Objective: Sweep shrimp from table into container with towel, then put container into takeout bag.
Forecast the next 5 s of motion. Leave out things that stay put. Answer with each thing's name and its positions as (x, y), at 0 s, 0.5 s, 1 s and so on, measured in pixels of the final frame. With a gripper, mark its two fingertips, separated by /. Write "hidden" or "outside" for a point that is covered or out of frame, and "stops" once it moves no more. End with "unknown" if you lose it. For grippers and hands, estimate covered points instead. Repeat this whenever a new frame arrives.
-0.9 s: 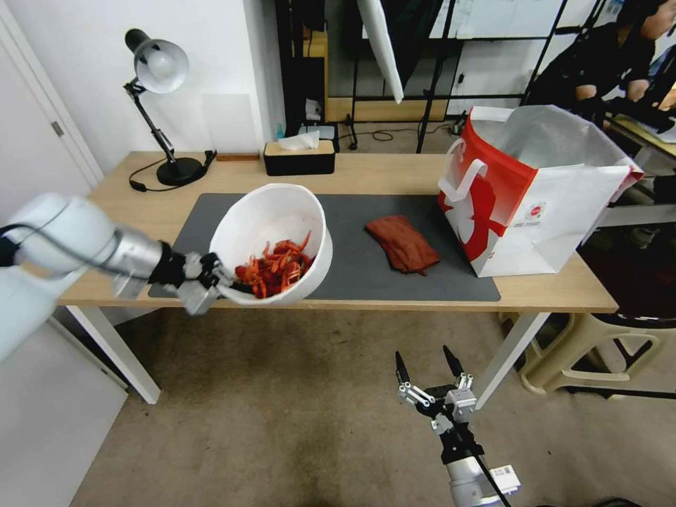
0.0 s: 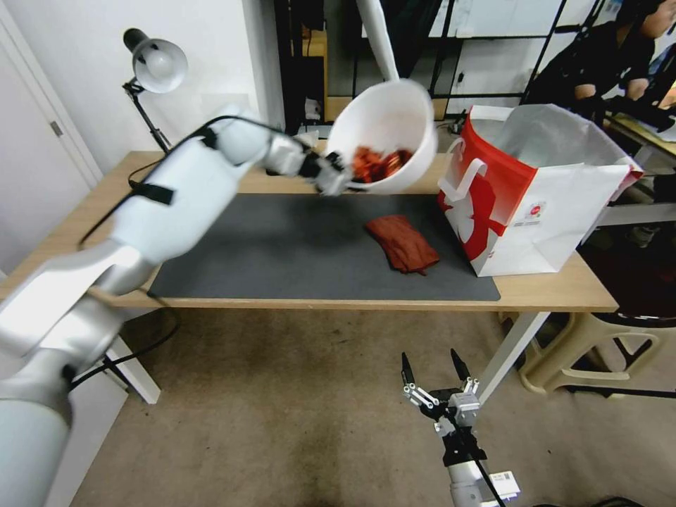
white container with shrimp: (381, 137) (419, 93) (489, 75) (535, 71) (547, 89) hidden hidden hidden hidden hidden hidden
robot's left gripper: (354, 195)/(354, 196) (404, 150)/(404, 151) (462, 129)/(462, 129) (502, 136)/(502, 136) (504, 148)/(503, 148) (504, 151)/(498, 156) (516, 133)/(489, 163) (549, 82)/(527, 143) (466, 95)/(504, 127) (404, 116)/(452, 126) (316, 176)/(361, 185)
robot's right gripper: (452, 350)/(406, 354) (455, 355)/(408, 359) (458, 354)/(411, 357) (465, 356)/(418, 358) (470, 356)/(424, 357) (472, 355)/(426, 356) (471, 355)/(425, 356) (469, 355)/(423, 357) (469, 355)/(423, 357) (474, 352)/(428, 353) (485, 348)/(436, 349)

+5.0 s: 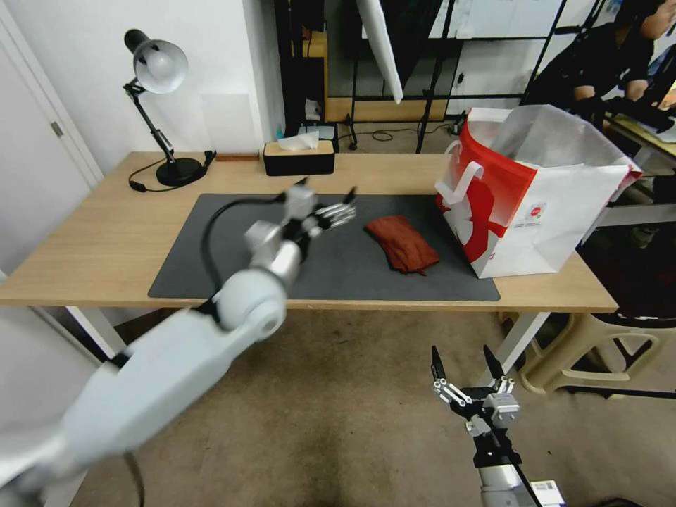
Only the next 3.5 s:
robot's left gripper: (316, 176)/(361, 185) (240, 256)/(288, 261) (212, 324)/(263, 320) (214, 336)/(264, 333) stops
robot's right gripper: (485, 348)/(436, 349) (484, 345)/(433, 346) (490, 343)/(439, 343) (499, 337)/(446, 337) stops

